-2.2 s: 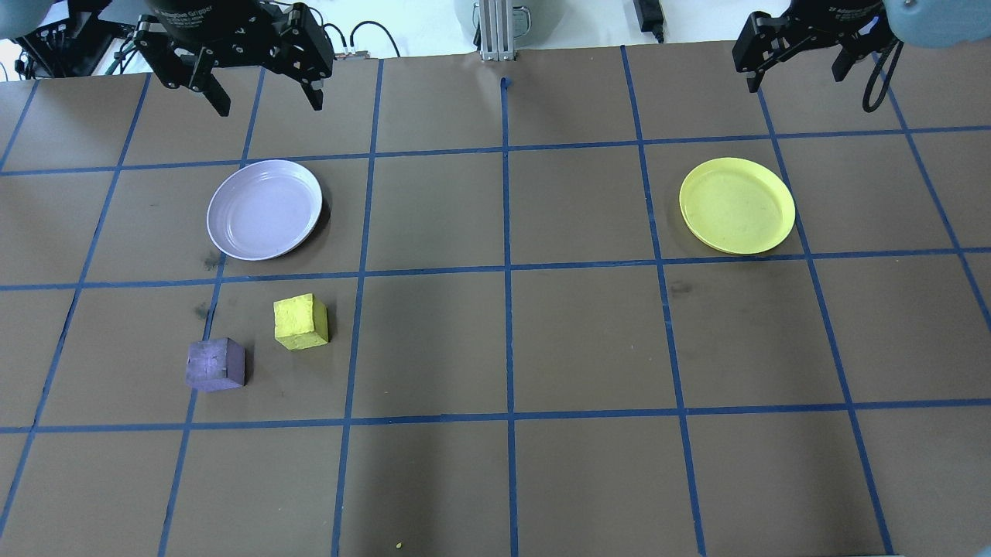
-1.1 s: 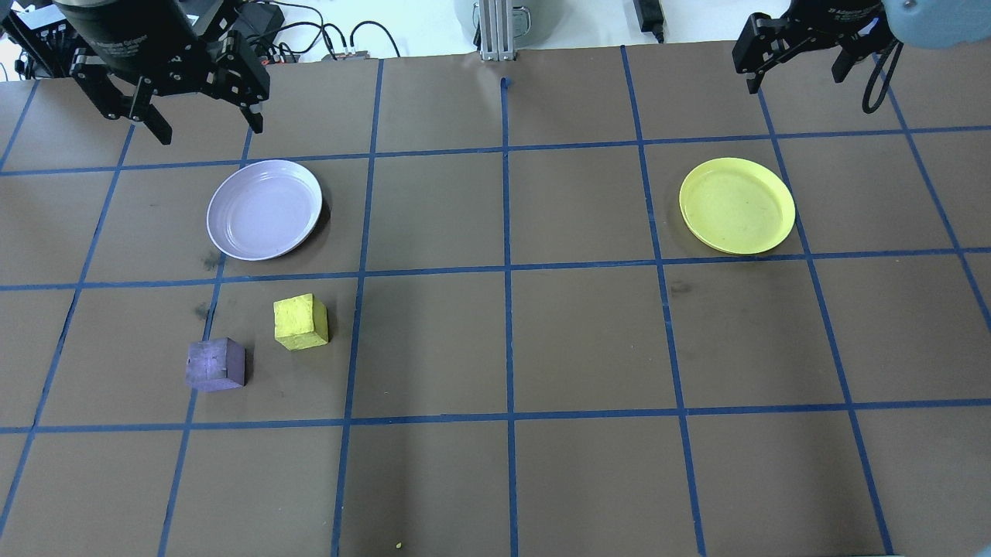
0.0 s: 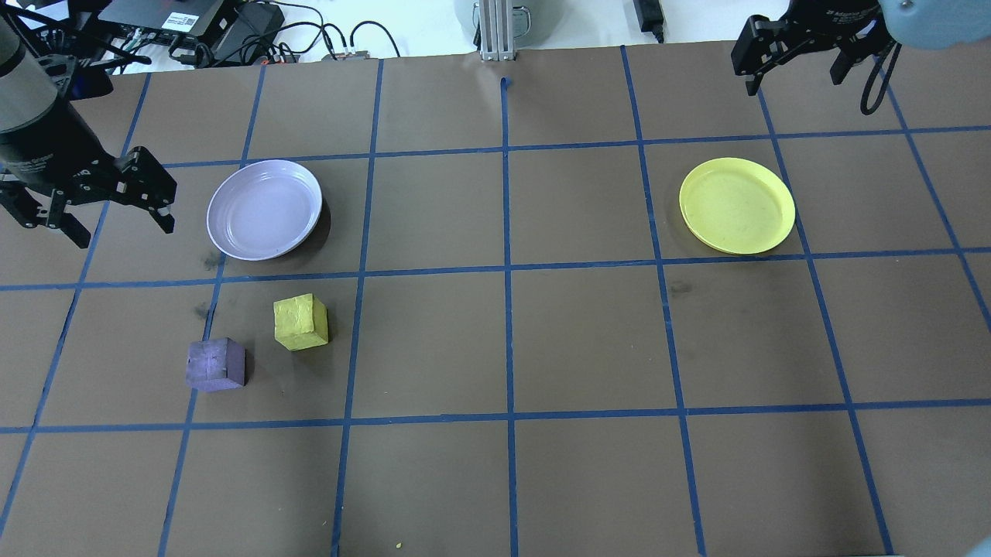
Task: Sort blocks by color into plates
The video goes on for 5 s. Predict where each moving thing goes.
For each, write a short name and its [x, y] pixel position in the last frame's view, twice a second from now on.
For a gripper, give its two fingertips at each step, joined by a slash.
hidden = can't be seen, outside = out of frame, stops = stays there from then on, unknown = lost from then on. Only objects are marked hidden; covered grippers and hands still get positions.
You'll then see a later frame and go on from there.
robot's left gripper: [87, 241]/[167, 228] [65, 253]/[145, 236] [70, 272]/[149, 253] [74, 291]/[151, 270] [76, 297]/[152, 276] stops

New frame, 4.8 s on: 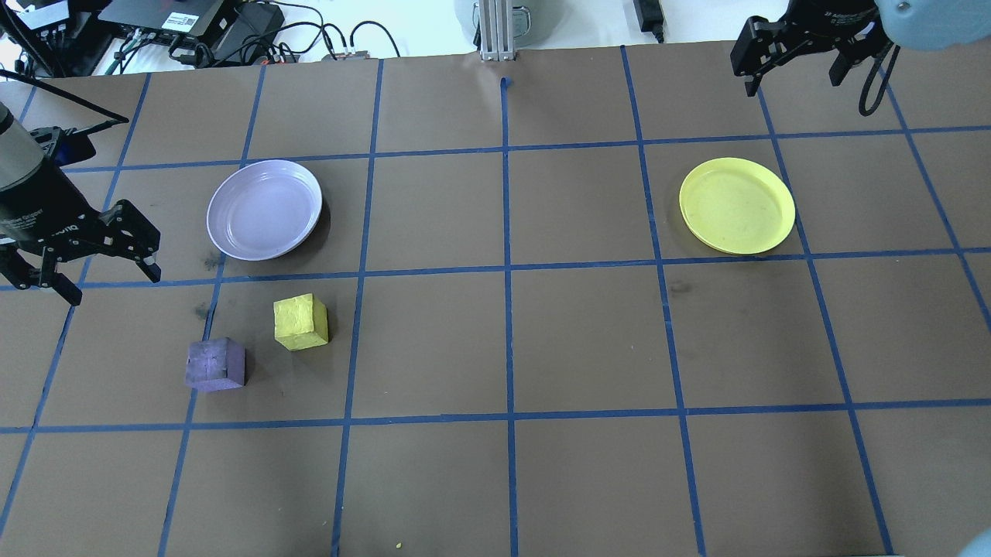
robot's left gripper: [78, 299]/[153, 278] [77, 298]/[153, 277] [77, 298]/[152, 277] [78, 298]/[153, 277] [78, 298]/[153, 277] [81, 299]/[155, 278] [104, 321]/[173, 297] [137, 347]/[201, 324] [151, 354]/[213, 331] [170, 359]/[230, 341] [179, 361]/[230, 346]

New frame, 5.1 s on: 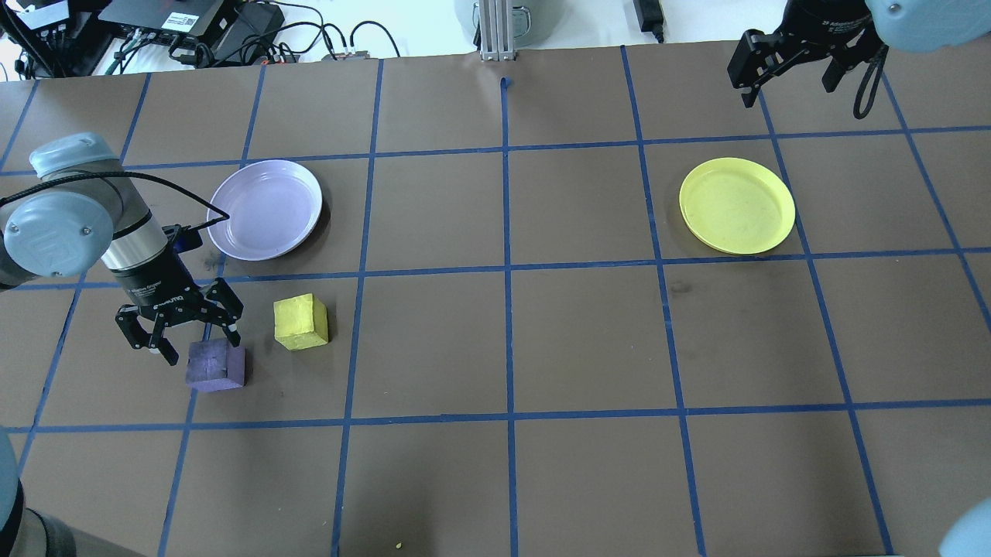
purple block: [215, 364] [218, 365] [217, 365] [205, 358] [179, 318] [167, 258] [198, 226] [229, 207] [239, 199] [243, 191] [246, 198]
robot's left gripper: [187, 362]/[226, 350] [195, 365]/[227, 356] [203, 365]/[218, 360] [196, 364]/[205, 362] [160, 316]/[172, 314] [149, 252]/[161, 250] [191, 210]/[202, 208] [215, 203]/[232, 202] [211, 194]/[254, 190] [208, 173]/[259, 169] [229, 147]/[283, 145]

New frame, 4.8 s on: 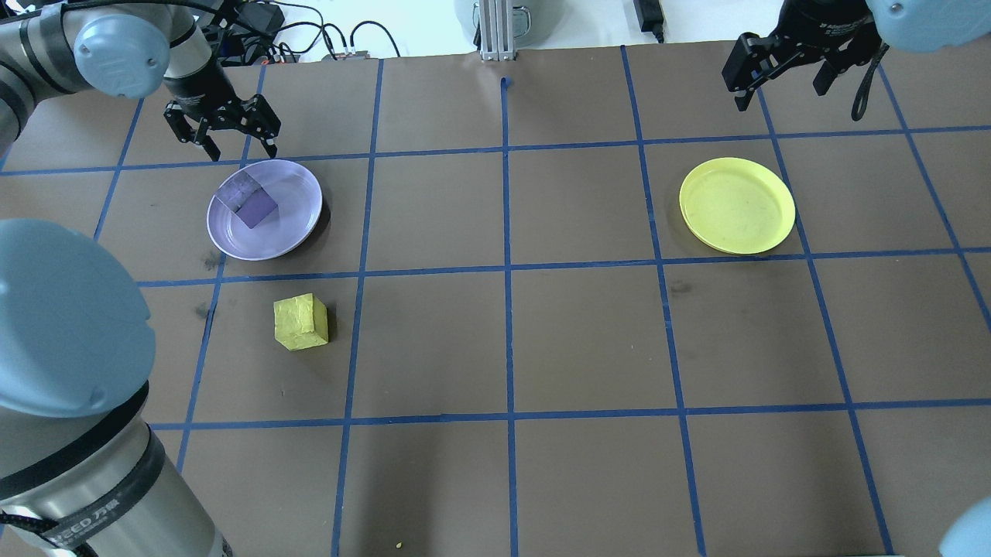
yellow block: [300, 322] [300, 322] [300, 322] [300, 322] [300, 322] [300, 324] [294, 327] [289, 328] [314, 293] [410, 280] [501, 304]
robot's left gripper: [218, 158]/[271, 155] [236, 137]/[293, 136] [245, 226]/[302, 219] [254, 284]/[311, 269] [267, 317]/[323, 300] [297, 333]/[310, 329] [293, 337]/[306, 334] [281, 340]/[295, 337] [308, 300]/[320, 299] [404, 290]/[413, 289] [495, 313]/[508, 313]
robot's right gripper: [742, 105]/[816, 91] [742, 104]/[816, 90] [742, 104]/[816, 90] [743, 105]/[817, 91] [743, 105]/[816, 91] [742, 105]/[816, 91] [743, 104]/[816, 90] [743, 105]/[816, 89] [744, 105]/[817, 90] [746, 104]/[819, 89] [769, 103]/[843, 90]

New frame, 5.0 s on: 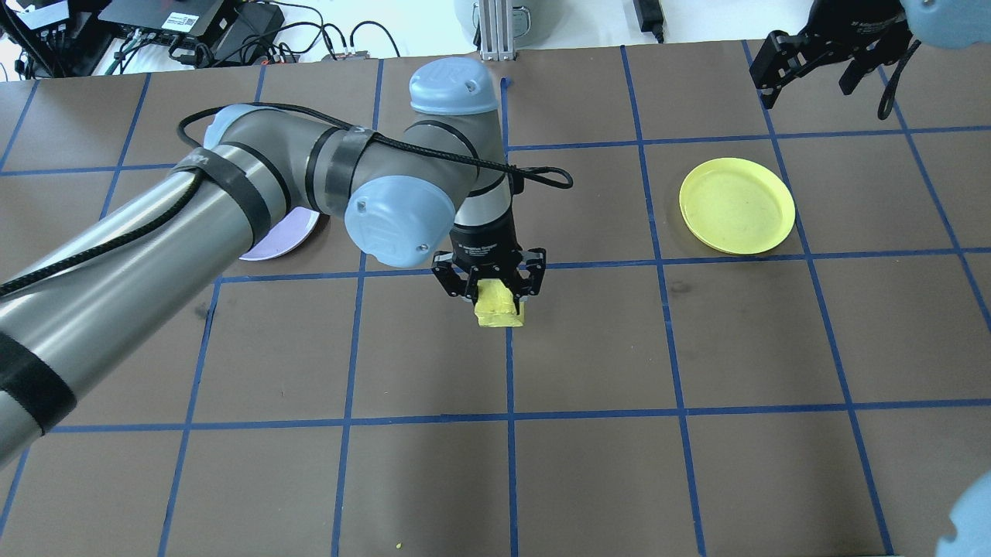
yellow block: [499, 303] [531, 313] [547, 320] [559, 317] [568, 301] [573, 289] stops
robot's left gripper: [491, 312]/[503, 312] [529, 323]/[536, 323] [543, 331]/[555, 330] [552, 327]/[570, 327] [541, 307]/[599, 305] [550, 286]/[608, 282] [527, 278]/[587, 278] [441, 232]/[506, 234] [361, 190]/[433, 194] [308, 172]/[384, 179] [254, 158]/[335, 160]
robot's right gripper: [768, 103]/[842, 90] [771, 101]/[846, 88] [772, 99]/[847, 86] [774, 99]/[849, 86] [773, 106]/[848, 94] [772, 110]/[846, 97] [756, 104]/[830, 97] [696, 126]/[768, 129] [614, 182]/[685, 190] [553, 234]/[617, 236] [549, 265]/[609, 263]

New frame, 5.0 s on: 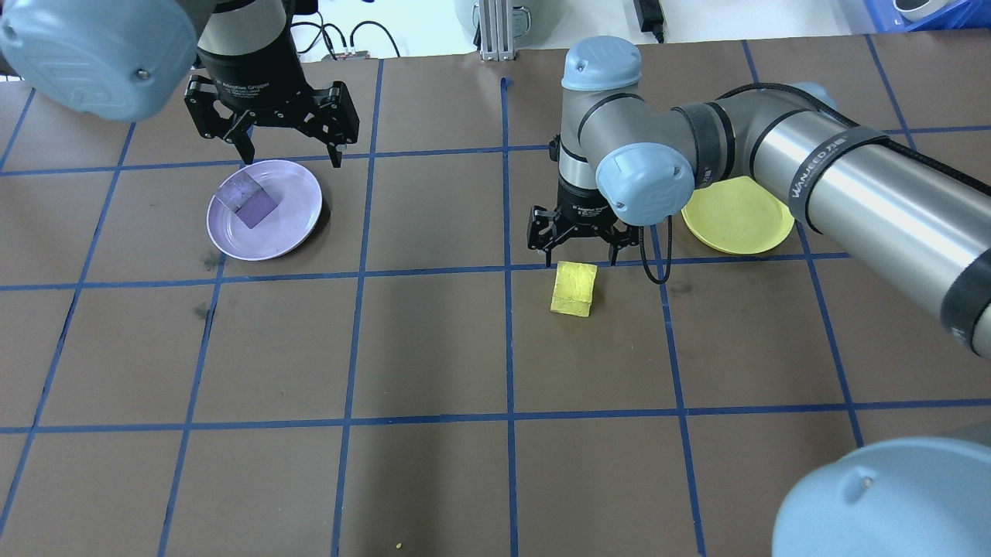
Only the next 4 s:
yellow block: [573, 289] [573, 289] [576, 287] [595, 243] [692, 179] [746, 169] [748, 174] [743, 183] [744, 183]
robot's left gripper: [254, 158]/[335, 161] [240, 150]/[326, 150] [239, 150]/[325, 149] [234, 149]/[321, 148] stops
robot's right gripper: [549, 262]/[609, 261] [554, 288]/[600, 287] [575, 293]/[575, 293] [595, 244]/[595, 244] [694, 180]/[694, 180] [744, 170]/[746, 170] [721, 175]/[777, 168] [727, 166]/[785, 159] [759, 134]/[829, 125]

